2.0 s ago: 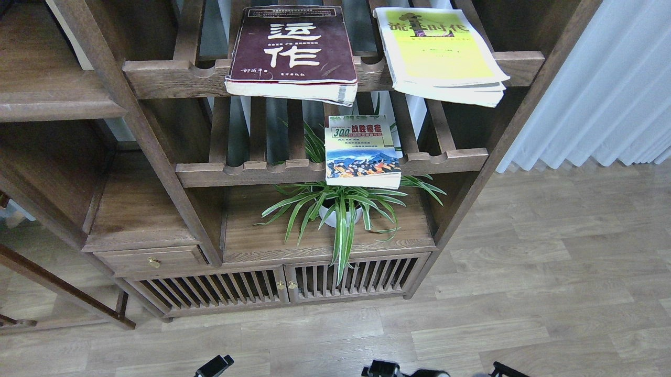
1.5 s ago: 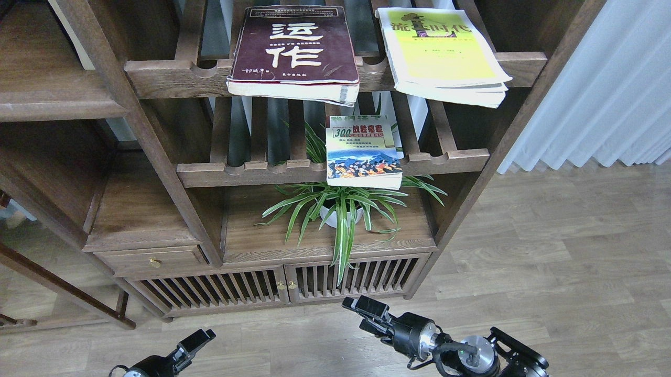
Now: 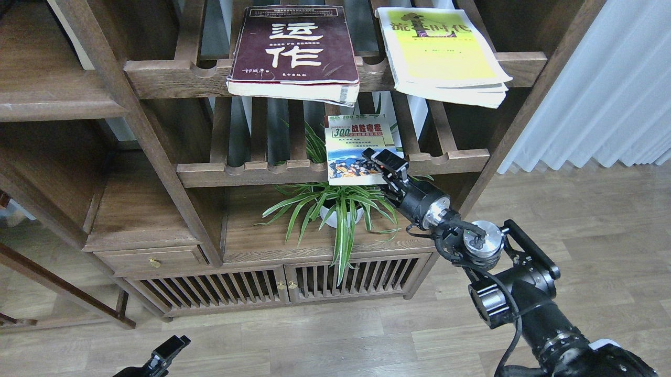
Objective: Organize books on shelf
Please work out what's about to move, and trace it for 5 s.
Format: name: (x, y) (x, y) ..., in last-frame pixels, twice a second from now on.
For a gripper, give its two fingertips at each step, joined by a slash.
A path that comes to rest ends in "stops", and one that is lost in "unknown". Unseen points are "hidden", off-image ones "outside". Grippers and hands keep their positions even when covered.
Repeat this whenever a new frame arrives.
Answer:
book with blue mountain cover: (363, 150) (360, 138) (337, 202) (298, 279) (292, 303) (287, 313) (290, 307) (294, 300) (286, 307) (286, 310) (282, 305)
robot's left gripper: (169, 345)/(197, 373) (168, 346)/(195, 374) (162, 348)/(192, 372) (208, 322)/(241, 347) (246, 349)/outside (253, 314)/(288, 344) (293, 299)/(327, 325) (285, 308)/(322, 335) (261, 303)/(299, 327) (274, 301)/(298, 314) (285, 300)/(285, 300)
robot's right gripper: (378, 155)/(360, 169) (366, 149)/(365, 150) (352, 228)/(350, 229) (311, 311)/(310, 312) (309, 315)/(308, 317) (305, 323)/(304, 325) (299, 319)/(297, 321) (304, 308)/(303, 310) (305, 313)/(304, 315) (302, 321)/(300, 322) (300, 321)/(299, 323)

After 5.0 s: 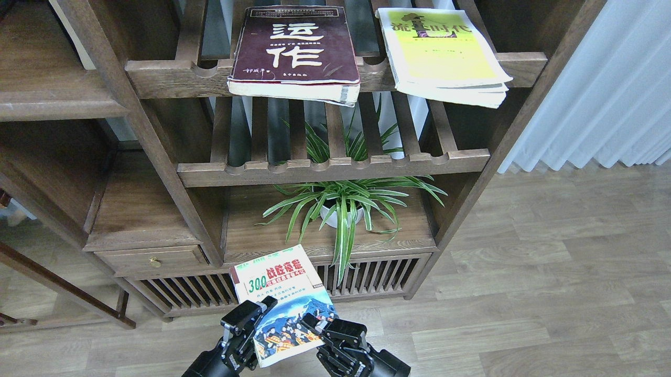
book with blue mountain cover: (283, 305) (264, 307) (183, 321) (41, 257) (8, 171) (2, 102) hidden (5, 54) (15, 48) (25, 42) (29, 40)
robot's left gripper: (285, 300)/(285, 300) (264, 304)/(264, 304) (152, 316)/(152, 317) (26, 254)/(26, 255) outside outside outside outside outside outside/(10, 10) outside/(5, 9)
robot's right gripper: (300, 321)/(299, 323) (313, 327)/(287, 365) (324, 334)/(301, 373) (332, 320)/(308, 360) (332, 322)/(309, 362) (334, 324)/(311, 363) stops

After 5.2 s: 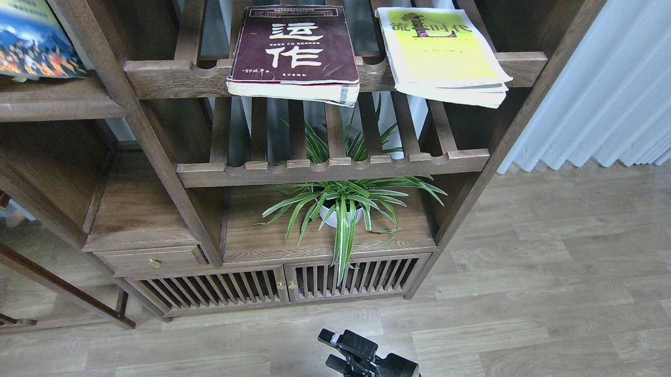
book with blue mountain cover: (29, 40) (30, 52) stops
yellow-green book: (440, 55) (440, 55) (440, 55) (440, 55) (440, 55) (440, 55) (440, 54) (439, 51) (452, 47) (469, 87) (442, 174)
robot's left gripper: outside outside (5, 216)/(21, 265) (153, 307)/(169, 349) (184, 343)/outside (178, 355)/outside (174, 355)/outside (173, 355)/outside (173, 356)/outside (173, 359)/outside (222, 357)/outside
robot's right gripper: (336, 328)/(313, 367) (337, 326)/(313, 366) (337, 325)/(314, 364) (337, 315)/(313, 353) (356, 188)/(322, 221) (402, 132)/(362, 163) (441, 80)/(399, 105) (466, 58)/(443, 69) (477, 43)/(476, 44) (514, 116)/(513, 117) (457, 228)/(456, 228)

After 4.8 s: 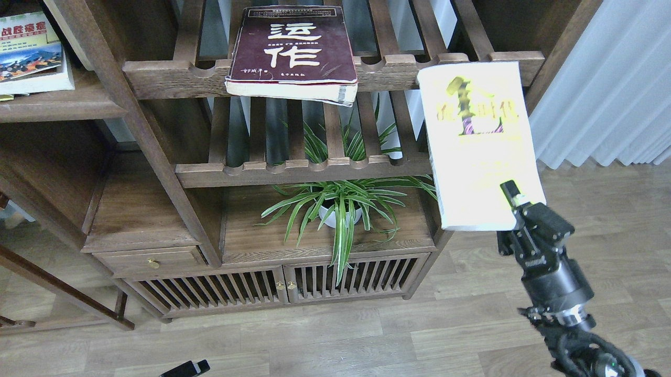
yellow-green book: (480, 147) (390, 212) (339, 250) (321, 261) (318, 267) (319, 261) (330, 248) (323, 244) (242, 270) (137, 286) (20, 198)
robot's left gripper: (198, 361)/outside (258, 316)/(282, 355) (255, 264)/(288, 301) (296, 252)/(331, 287) (299, 253)/(334, 289) (304, 242)/(338, 273) (332, 233)/(340, 240) (316, 244)/(316, 245) (230, 269)/(230, 269) (121, 272)/(121, 272) outside
robot's right gripper: (493, 195)/(492, 196) (403, 231)/(403, 232) (355, 253)/(354, 254) (344, 267)/(344, 267) (345, 263)/(345, 263) (342, 260)/(342, 260) (339, 261)/(338, 262) (347, 261)/(320, 287) (330, 291)/(300, 332) (336, 294)/(307, 333) (337, 281)/(309, 319)

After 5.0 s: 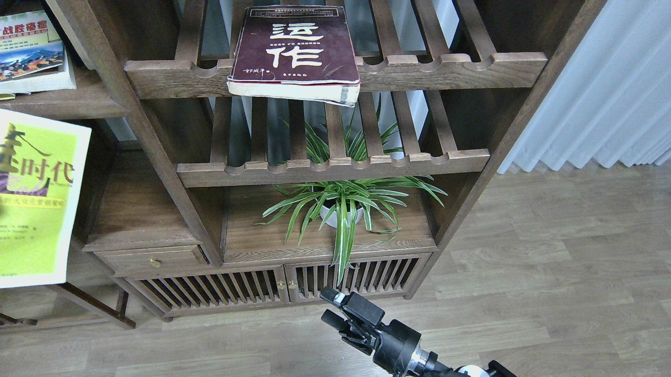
yellow-green book: (18, 196) (4, 110) hidden hidden hidden (13, 15) (16, 20) (25, 37) stops
robot's right gripper: (337, 281)/(309, 319) (336, 276)/(309, 314) (336, 277)/(309, 315) (337, 281)/(309, 319) (338, 283)/(310, 321) (338, 284)/(310, 322) (338, 285)/(311, 323) (338, 285)/(310, 323) (338, 285)/(311, 323) (342, 283)/(315, 320) (345, 255)/(316, 291)

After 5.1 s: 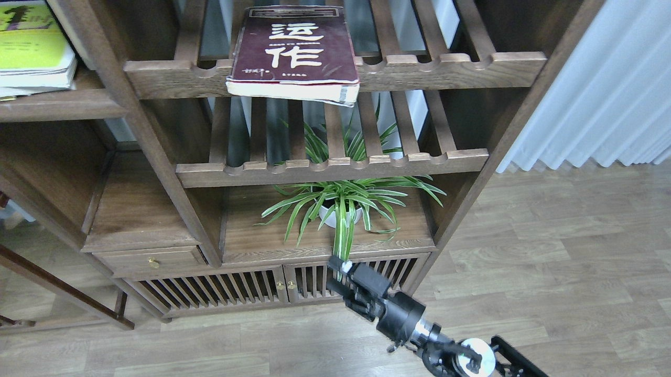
thick maroon book: (295, 54) (295, 54) (295, 54) (295, 54) (294, 54) (291, 56) (284, 60) (278, 97) (266, 109) (258, 113) (261, 111)
robot's left gripper: outside (136, 224)/(158, 264) (150, 225)/(175, 263) (138, 240)/(163, 278) (137, 250)/(162, 288) (124, 252)/(149, 290) (135, 218)/(164, 254) (134, 121)/(180, 155) (162, 104)/(207, 138) (196, 96)/(237, 128) (239, 105)/(256, 119)
robot's right gripper: (345, 237)/(314, 273) (320, 181)/(287, 223) (306, 102)/(270, 151) (325, 70)/(289, 112) (339, 53)/(317, 75) (309, 52)/(308, 52) (325, 74)/(325, 74) (317, 123)/(317, 123) (310, 132)/(310, 132) (301, 140)/(301, 140) (291, 149)/(290, 150)

